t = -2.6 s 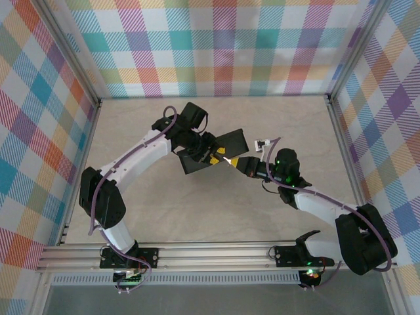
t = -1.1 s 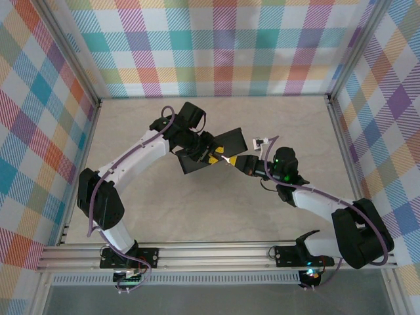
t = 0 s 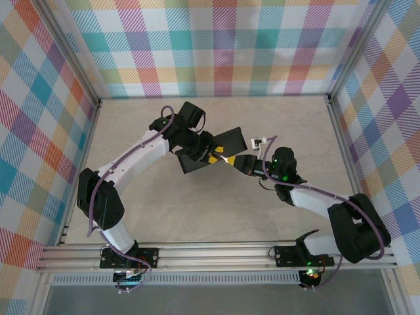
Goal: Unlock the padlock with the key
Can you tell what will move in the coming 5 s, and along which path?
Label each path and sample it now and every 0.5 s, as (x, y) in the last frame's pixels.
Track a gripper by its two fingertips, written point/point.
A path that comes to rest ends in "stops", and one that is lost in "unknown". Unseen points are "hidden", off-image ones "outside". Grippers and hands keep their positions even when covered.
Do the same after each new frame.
black tin box with Starry Night lid: (211, 150) (209, 149) (206, 148) (202, 149) (200, 149) (200, 149) (200, 149) (201, 150) (199, 148) stops
small black padlock: (215, 154) (213, 154) (210, 153) (206, 154) (204, 154) (203, 153) (203, 153) (203, 154) (201, 152) stops
small silver keys on ring: (225, 159) (222, 158) (220, 157) (217, 157) (215, 157) (214, 156) (214, 157) (215, 159) (217, 160) (216, 158) (214, 156)
robot's left gripper: (217, 157)/(221, 152) (217, 157)/(221, 152) (213, 156)/(217, 151) (208, 158)/(212, 153) (206, 156)/(209, 151) (205, 156)/(209, 151) (207, 158)/(210, 153) (206, 157)/(209, 152) (203, 154)/(206, 149) stops
robot's right gripper: (228, 160)/(228, 160) (227, 158)/(227, 158) (223, 156)/(223, 156) (220, 157)/(220, 157) (217, 154)/(217, 154) (216, 154)/(216, 154) (220, 158)/(220, 158) (219, 158)/(219, 158) (222, 160)/(222, 160) (221, 156)/(221, 156) (217, 156)/(217, 156)

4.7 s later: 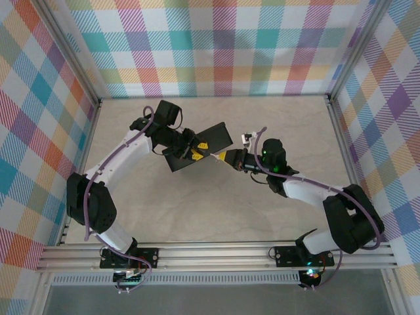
black tin box with Starry Night lid: (198, 147) (198, 147) (197, 146) (196, 146) (195, 145) (194, 145) (191, 144) (189, 144) (187, 144) (192, 150) (197, 162)
small black padlock: (199, 150) (199, 150) (199, 150) (198, 150) (198, 149) (196, 149) (194, 148) (193, 148) (192, 148) (205, 154) (213, 179)
small silver keys on ring: (215, 157) (213, 155) (211, 154) (210, 154) (209, 153) (207, 153) (205, 152) (201, 151) (199, 150) (213, 157) (221, 180)
robot's right gripper: (220, 156)/(220, 156) (217, 156)/(217, 156) (216, 154)/(216, 154) (215, 153)/(215, 153) (213, 153)/(213, 153) (212, 152)/(212, 152) (208, 151)/(208, 151) (204, 150)/(204, 150) (201, 149)/(201, 149) (212, 150)/(214, 151) (216, 155)/(220, 157)

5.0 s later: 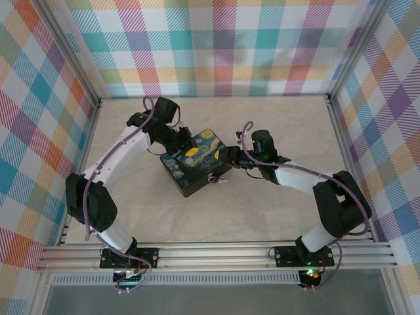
small black padlock: (213, 179) hidden hidden hidden hidden hidden (221, 175) hidden hidden hidden hidden
robot's left gripper: (196, 152)/(198, 151) (202, 191)/(217, 187) (209, 187)/(223, 182) (209, 183)/(220, 178) (211, 179)/(217, 176) (210, 180)/(216, 178) (214, 178)/(218, 176) (220, 172)/(223, 170) (216, 181)/(228, 175) (215, 176)/(226, 170) (217, 173)/(226, 164)
robot's right gripper: (216, 155)/(220, 157) (238, 157)/(244, 160) (243, 159)/(249, 162) (243, 162)/(249, 165) (242, 165)/(248, 169) (242, 172)/(247, 176) (242, 178)/(245, 180) (236, 179)/(239, 181) (239, 178)/(243, 180) (245, 175)/(248, 177) (245, 176)/(248, 179)

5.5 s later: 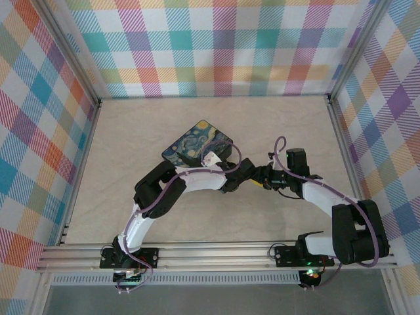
black tin box with Starry Night lid: (198, 154) (197, 153) (197, 153) (197, 153) (197, 153) (197, 153) (197, 152) (196, 153) (194, 155) (195, 163) (202, 171)
small black padlock: hidden hidden hidden hidden (218, 165) (218, 164) (218, 164) (216, 166) (209, 172) (207, 178) (211, 183)
small silver keys on ring: hidden hidden hidden hidden hidden hidden hidden (221, 172) (211, 180) (209, 186) (214, 192)
robot's left gripper: (217, 171)/(222, 165) (216, 170)/(218, 168) (207, 168)/(218, 165) (167, 165)/(185, 158) (163, 166)/(179, 159) (161, 172)/(178, 164) (180, 185)/(202, 180) (185, 182)/(206, 178) (180, 183)/(202, 179) (177, 188)/(199, 183) (181, 196)/(203, 188)
robot's right gripper: (247, 176)/(250, 178) (248, 176)/(251, 178) (247, 173)/(250, 177) (223, 169)/(232, 168) (219, 166)/(229, 160) (228, 135)/(240, 131) (223, 138)/(232, 138) (220, 142)/(228, 143) (219, 144)/(226, 144) (219, 150)/(227, 151) (224, 157)/(232, 159)

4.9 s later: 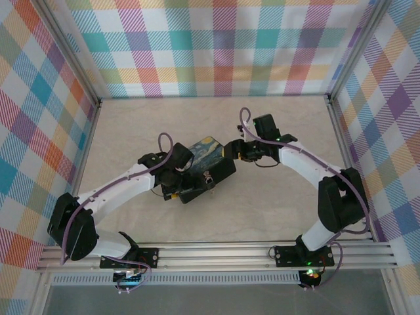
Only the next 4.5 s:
black tin box with Starry Night lid: (200, 169) (208, 176) (210, 175) (210, 174) (210, 172) (208, 164) (209, 152) stops
small black padlock: (209, 182) (217, 188) (216, 183) (214, 180) (211, 175) (206, 170) (198, 158) (191, 163) (188, 166) (188, 166)
small silver keys on ring: (212, 191) (220, 196) (220, 192) (219, 190) (216, 185) (204, 181) (196, 169) (187, 173) (184, 177) (184, 177)
robot's left gripper: (179, 194)/(201, 188) (187, 201)/(207, 191) (186, 197)/(206, 184) (185, 194)/(204, 180) (182, 188)/(199, 173) (175, 163)/(190, 147) (187, 126)/(198, 110) (197, 143)/(210, 127) (173, 147)/(191, 137) (172, 128)/(188, 121)
robot's right gripper: (222, 155)/(230, 157) (229, 160)/(237, 162) (229, 156)/(237, 158) (229, 153)/(237, 156) (228, 151)/(237, 153) (230, 163)/(239, 166) (222, 176)/(231, 181) (216, 157)/(223, 162) (217, 157)/(234, 160) (211, 170)/(229, 177)

